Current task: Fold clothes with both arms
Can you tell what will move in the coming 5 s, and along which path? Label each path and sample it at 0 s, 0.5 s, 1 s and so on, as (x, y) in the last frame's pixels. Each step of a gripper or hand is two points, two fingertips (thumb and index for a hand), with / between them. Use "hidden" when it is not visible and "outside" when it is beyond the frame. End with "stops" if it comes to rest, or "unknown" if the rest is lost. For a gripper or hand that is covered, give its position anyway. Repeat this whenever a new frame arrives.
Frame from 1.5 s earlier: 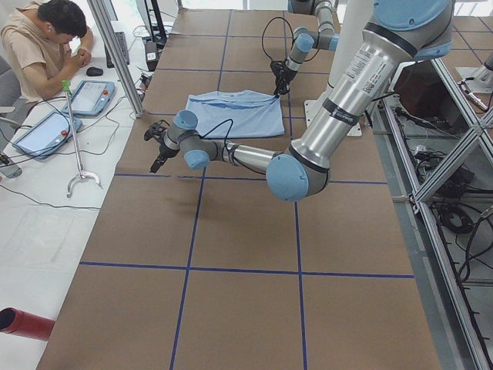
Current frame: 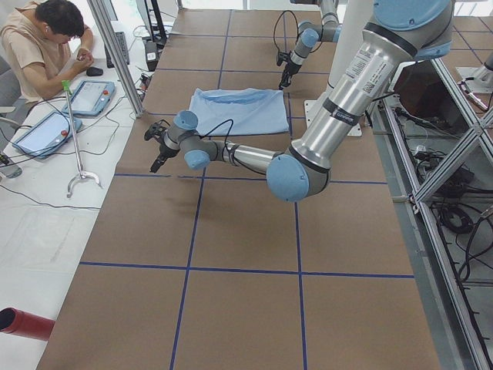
robot's left gripper: (154, 171)/(165, 158) (154, 171)/(165, 158) (155, 171)/(166, 159) (155, 172)/(166, 159) (155, 172)/(166, 159) (156, 173)/(167, 160) (156, 173)/(167, 160) (156, 173)/(167, 160) (164, 166)/(174, 152) (209, 147)/(214, 130) (260, 136)/(260, 117)
robot's right gripper: (280, 90)/(280, 89) (266, 91)/(266, 83) (245, 94)/(245, 84) (238, 98)/(238, 93) (237, 96)/(237, 96) (237, 94)/(237, 94) (238, 92)/(238, 92) (238, 92)/(238, 91) (234, 90)/(235, 83) (243, 76)/(245, 71) (250, 72)/(255, 70)

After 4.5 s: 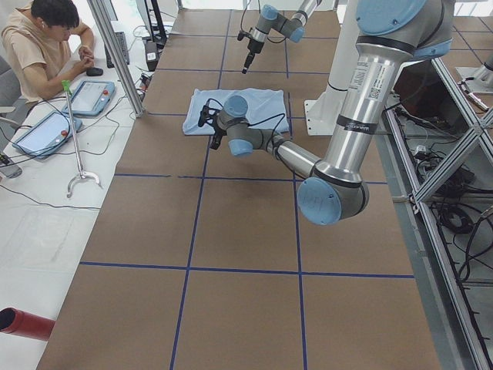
robot's left gripper: (213, 146)/(218, 129) (263, 135)/(262, 117) (280, 131)/(277, 120) (283, 131)/(280, 122) (284, 131)/(280, 122) (284, 131)/(280, 121) (284, 129)/(282, 123) stops
robot's right gripper: (244, 75)/(246, 70) (251, 72)/(255, 70) (252, 74)/(257, 73) (252, 75)/(258, 74) (253, 76)/(258, 74) (253, 77)/(258, 75) (254, 77)/(259, 76) (257, 82)/(263, 81) (266, 94)/(274, 91) (273, 97)/(280, 93) (276, 99)/(283, 94)

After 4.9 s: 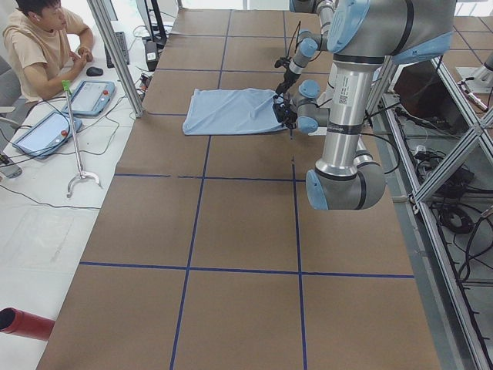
light blue cloth: (237, 112) (237, 112) (237, 112) (237, 111) (235, 111) (235, 110) (246, 110) (254, 111) (253, 114) (251, 116) (249, 116)
hand on the left: (77, 55)/(83, 55) (79, 55)/(86, 57) (81, 56)/(89, 58) stops
robot's left gripper: (283, 125)/(283, 125) (283, 125)/(283, 125) (283, 125)/(283, 125) (283, 125)/(283, 125) (283, 124)/(283, 124) (284, 118)/(284, 118) (291, 98)/(291, 98) (296, 92)/(296, 92) (277, 98)/(277, 98) (258, 107)/(258, 107) (242, 121)/(242, 120)
robot's right gripper: (276, 99)/(283, 94) (276, 100)/(283, 95) (276, 101)/(282, 96) (275, 102)/(281, 97) (277, 101)/(278, 100) (276, 98)/(276, 97) (282, 80)/(283, 80) (291, 67)/(291, 67) (271, 74)/(272, 74) (253, 86)/(254, 86) (245, 94)/(245, 94)

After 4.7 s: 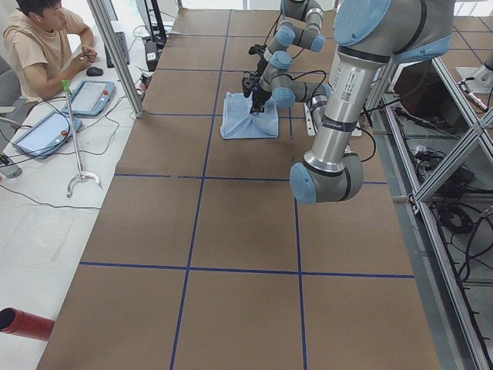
robot's left gripper: (252, 112)/(252, 112) (239, 124)/(239, 124) (236, 128)/(236, 128) (234, 128)/(234, 128) (225, 129)/(225, 127) (222, 132)/(224, 118) stops
robot's right gripper: (250, 89)/(250, 88) (243, 97)/(243, 96) (239, 98)/(240, 98) (232, 95)/(237, 93) (230, 94)/(236, 91) (241, 99)/(248, 93) (248, 111)/(252, 101) (233, 107)/(237, 96) (212, 94)/(216, 83) (212, 94)/(217, 86) (226, 102)/(231, 94)

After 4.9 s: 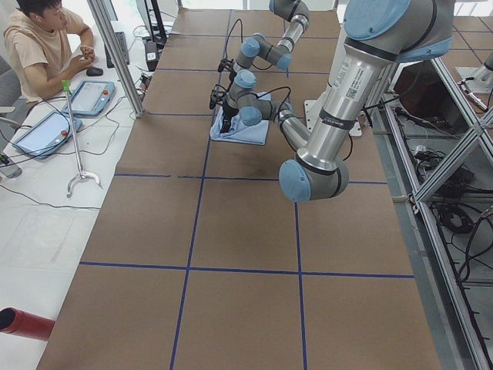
robot's right gripper: (225, 102)/(230, 93) (230, 103)/(233, 98) (234, 104)/(236, 99) (235, 102)/(235, 102) (228, 96)/(228, 96) (224, 94)/(225, 91) (215, 86)/(219, 78) stops

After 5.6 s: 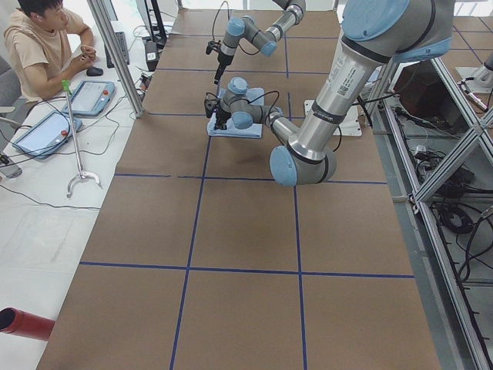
robot's left gripper: (216, 128)/(216, 128) (206, 135)/(206, 134) (206, 132)/(206, 126) (208, 133)/(212, 118) (195, 152)/(207, 138) (189, 201)/(208, 185) (223, 251)/(235, 227) (239, 265)/(248, 238) (236, 263)/(246, 236) (239, 263)/(247, 236) (241, 262)/(249, 235)
robot's right gripper: (216, 85)/(220, 76) (216, 85)/(220, 76) (216, 85)/(221, 76) (214, 69)/(217, 61) (222, 30)/(221, 21) (242, 7)/(240, 0) (266, 7)/(265, 1) (269, 6)/(268, 1) (267, 8)/(266, 3) stops

